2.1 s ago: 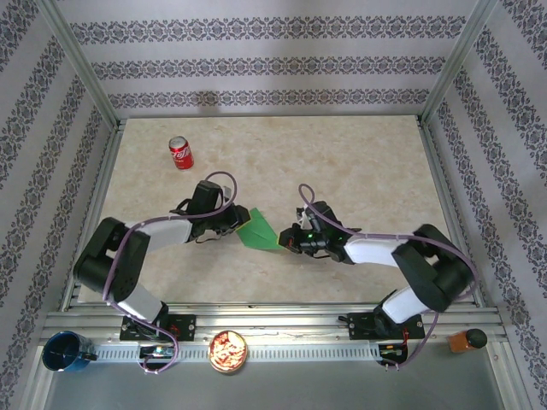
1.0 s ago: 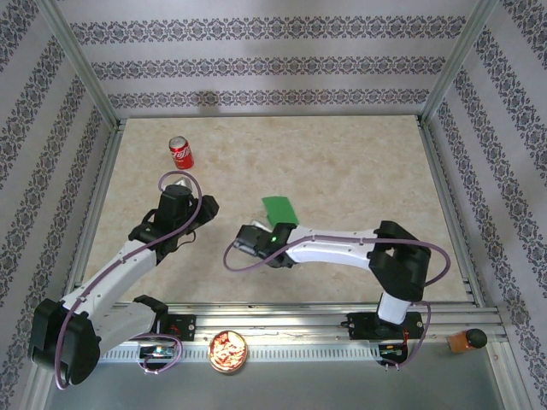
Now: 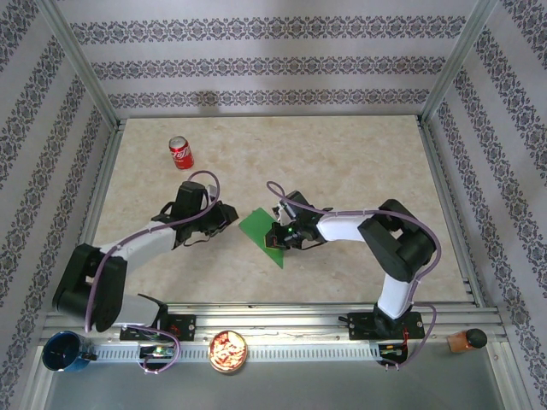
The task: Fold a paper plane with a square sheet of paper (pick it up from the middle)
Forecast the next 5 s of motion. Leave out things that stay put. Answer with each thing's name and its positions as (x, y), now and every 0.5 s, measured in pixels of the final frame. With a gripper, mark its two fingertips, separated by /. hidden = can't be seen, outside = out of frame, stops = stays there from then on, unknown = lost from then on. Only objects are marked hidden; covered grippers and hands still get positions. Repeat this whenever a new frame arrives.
green folded paper: (266, 234) (269, 234) (273, 235) (275, 235) (276, 234) (277, 234) (278, 233) (279, 231) (284, 222) stops
robot's left gripper: (236, 218)/(238, 216) (256, 222)/(257, 221) (260, 223)/(260, 223) (262, 223)/(262, 223) (263, 223)/(263, 223) (265, 222)/(265, 222) (268, 222)/(268, 222) (267, 215)/(270, 215) (271, 236)/(280, 241) stops
robot's right gripper: (266, 245)/(267, 245) (267, 245)/(268, 245) (271, 234)/(276, 237) (289, 231)/(295, 235) (288, 232)/(295, 236) (285, 228)/(291, 232) (282, 221)/(285, 222) (285, 222)/(285, 222) (290, 213)/(291, 213) stops

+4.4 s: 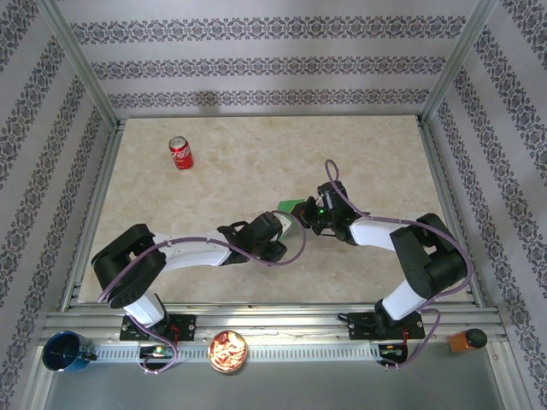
green folded paper: (284, 222) (284, 222) (284, 221) (285, 220) (284, 219) (285, 219) (286, 219) (289, 221) (296, 226) (300, 229) (302, 229)
robot's left gripper: (272, 241)/(281, 249) (272, 238)/(281, 246) (274, 238)/(279, 243) (273, 237)/(280, 244) (271, 237)/(276, 242) (271, 237)/(276, 242) (273, 238)/(274, 240) (273, 239)/(274, 240) (281, 244)/(281, 244) (288, 244)/(288, 244) (294, 251)/(295, 251)
robot's right gripper: (290, 213)/(291, 213) (290, 211)/(290, 212) (290, 211)/(290, 212) (290, 211)/(290, 212) (290, 210)/(290, 211) (290, 210)/(290, 211) (290, 211)/(290, 211) (293, 210)/(299, 218) (321, 214)/(332, 226) (318, 219)/(327, 226) (309, 230)/(313, 232)

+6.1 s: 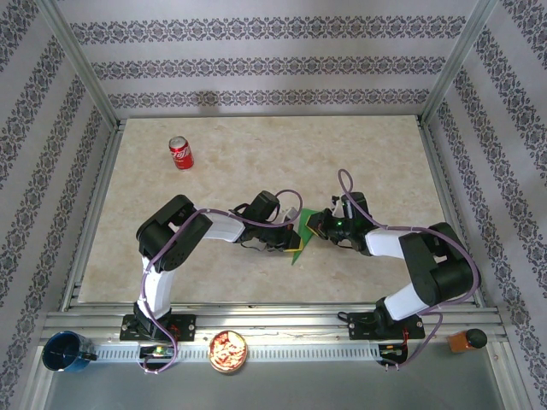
robot's left gripper: (301, 248)/(301, 247) (301, 248)/(301, 248) (301, 247)/(301, 247) (301, 247)/(301, 247) (299, 248)/(301, 247) (297, 251)/(298, 251) (294, 256)/(294, 256) (291, 259)/(292, 258) (306, 237)/(306, 237) (306, 247)/(306, 247) (301, 254)/(301, 254)

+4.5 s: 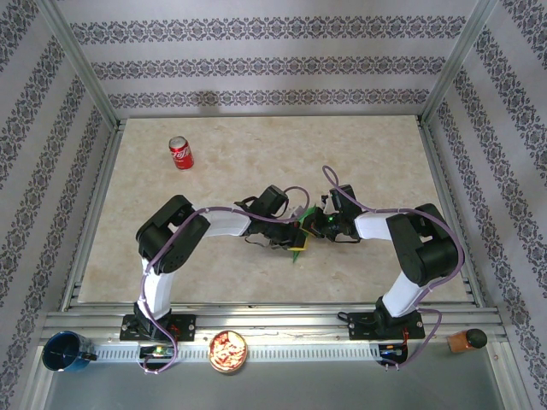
green folded paper: (303, 229) (302, 229) (301, 229) (300, 230) (299, 231) (299, 231) (299, 231) (299, 231) (298, 233) (294, 236) (290, 239)
robot's left gripper: (306, 247)/(306, 247) (301, 254)/(301, 254) (299, 258)/(299, 258) (295, 263)/(296, 263) (291, 270)/(292, 270) (293, 268)/(293, 268) (298, 245)/(299, 245) (299, 240)/(299, 240) (292, 248)/(292, 248) (286, 251)/(286, 251) (284, 251)/(284, 251)
robot's right gripper: (302, 227)/(303, 228) (302, 227)/(303, 228) (301, 228)/(302, 229) (301, 229)/(302, 230) (300, 230)/(301, 231) (300, 230)/(301, 231) (300, 230)/(301, 231) (300, 230)/(301, 231) (301, 225)/(304, 227) (292, 234)/(293, 235) (292, 235)/(292, 235)

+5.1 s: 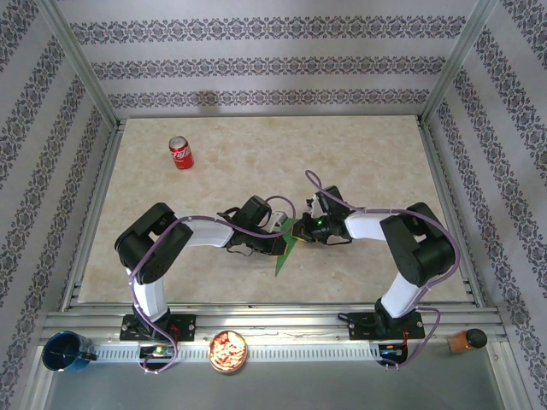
robot's left gripper: (284, 251)/(284, 251) (284, 251)/(284, 251) (283, 252)/(283, 252) (280, 253)/(280, 253) (273, 255)/(273, 255) (290, 246)/(291, 246) (286, 253)/(286, 253) (276, 259)/(278, 259) (257, 273)/(259, 274) (256, 255)/(260, 256) (265, 242)/(271, 242)
robot's right gripper: (293, 234)/(293, 234) (304, 219)/(304, 220) (314, 207)/(315, 208) (291, 226)/(292, 226) (297, 229)/(298, 229) (297, 229)/(297, 229) (297, 229)/(297, 230) (296, 230)/(296, 231) (295, 230)/(296, 230) (293, 227)/(296, 229) (307, 223)/(313, 227)

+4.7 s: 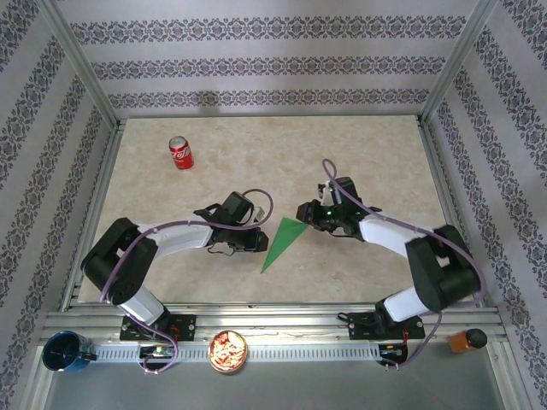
green folded paper: (284, 238) (284, 238) (284, 238) (284, 238) (286, 240) (288, 241) (290, 242) (292, 241) (289, 232) (283, 227) (278, 228)
robot's left gripper: (261, 247)/(266, 247) (269, 240)/(274, 240) (268, 240)/(272, 241) (269, 243)/(274, 243) (272, 243)/(276, 243) (276, 246)/(281, 245) (280, 246)/(284, 246) (285, 245)/(289, 244) (287, 240)/(287, 240) (274, 227)/(274, 227) (271, 229)/(271, 229)
robot's right gripper: (296, 215)/(302, 218) (305, 229)/(310, 232) (301, 235)/(307, 238) (301, 235)/(306, 239) (301, 236)/(305, 239) (301, 236)/(305, 239) (300, 236)/(305, 239) (300, 236)/(305, 239) (299, 235)/(305, 238) (284, 219)/(292, 224) (276, 218)/(282, 223)

